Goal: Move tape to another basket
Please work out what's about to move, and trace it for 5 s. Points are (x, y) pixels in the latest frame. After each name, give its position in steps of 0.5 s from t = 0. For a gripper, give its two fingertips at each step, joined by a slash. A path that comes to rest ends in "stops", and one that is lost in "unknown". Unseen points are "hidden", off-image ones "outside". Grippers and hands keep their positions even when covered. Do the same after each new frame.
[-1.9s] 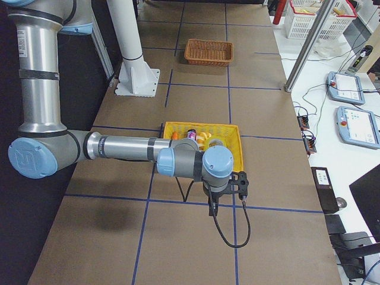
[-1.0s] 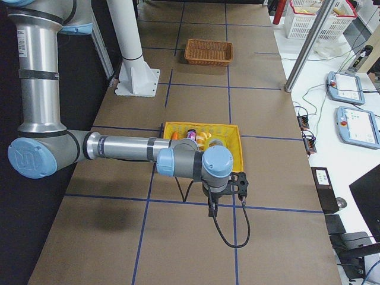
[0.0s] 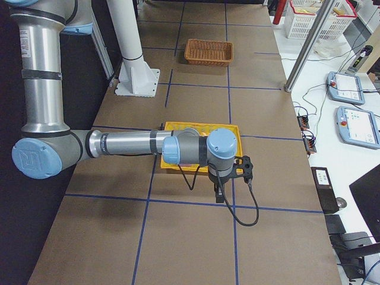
yellow tape roll: hidden hidden (214, 148) (214, 148) (214, 148) (214, 148) (214, 148) (214, 146) (217, 133) (220, 119) (220, 100)
robot's left gripper: outside outside outside outside outside outside outside outside outside outside outside/(224, 0)
robot's right gripper: (218, 176)/(220, 197) (232, 149)/(236, 167) (231, 136)/(234, 152) (226, 134)/(228, 149) (223, 140)/(226, 155) (220, 145)/(224, 159) (217, 147)/(221, 161) (218, 152)/(220, 159) (222, 149)/(223, 152) (228, 126)/(228, 130) (228, 96)/(227, 99)

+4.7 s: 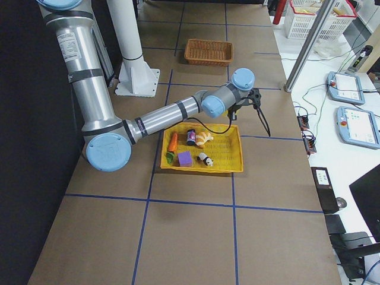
yellow tape roll: (221, 112) (219, 91) (217, 70) (209, 58) (198, 51) (187, 44) (179, 41) (176, 40) stops
robot's left gripper: outside (228, 0)/(227, 4) (226, 16)/(228, 18) (218, 24)/(222, 24) (208, 29)/(213, 24) (197, 32)/(204, 22) (186, 36)/(193, 24) (182, 37)/(189, 25) (178, 39)/(185, 27) stops
robot's right gripper: (229, 113)/(229, 117) (225, 86)/(225, 90) (215, 72)/(214, 75) (203, 64)/(202, 68) (196, 59)/(195, 63) (187, 52)/(186, 56) (177, 47)/(176, 50) (174, 46)/(174, 50) stops

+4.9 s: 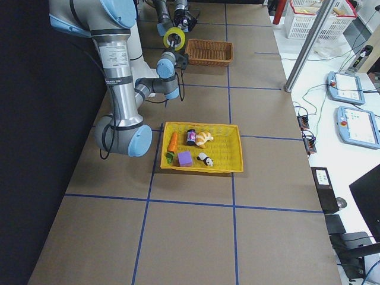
yellow tape roll: (174, 39) (175, 38) (176, 37) (179, 36) (190, 36) (201, 37) (206, 38) (208, 41) (209, 44) (209, 48) (209, 52)
robot's left gripper: (176, 40)/(184, 27) (177, 40)/(182, 31) (179, 38)/(181, 35) (182, 35)/(184, 32) (198, 35)/(199, 33) (206, 39)/(207, 38) (209, 43)/(210, 42) (210, 46)/(210, 46) (210, 49)/(210, 49) (207, 52)/(208, 53) (208, 51)/(208, 53)
robot's right gripper: (173, 45)/(172, 49) (174, 45)/(173, 49) (176, 40)/(172, 54) (176, 40)/(172, 54) (179, 42)/(176, 56) (191, 54)/(190, 69) (202, 71)/(203, 85) (211, 82)/(214, 94) (222, 89)/(227, 102) (227, 101)/(235, 114) (229, 108)/(237, 122)

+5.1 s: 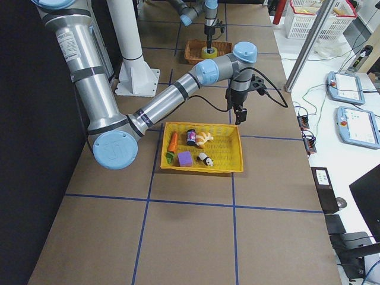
robot's left gripper: (209, 49)/(208, 53) (212, 42)/(212, 47) (222, 24)/(220, 29) (222, 5)/(220, 10) (217, 2)/(215, 6) outside/(214, 3) outside/(212, 1) stops
robot's right gripper: (229, 110)/(237, 124) (228, 120)/(237, 135) (220, 138)/(229, 154) (205, 166)/(211, 185) (206, 177)/(211, 198) (213, 175)/(217, 195) (216, 179)/(220, 200) (217, 176)/(220, 196) (217, 180)/(219, 201) (217, 184)/(218, 206) (217, 185)/(218, 206)

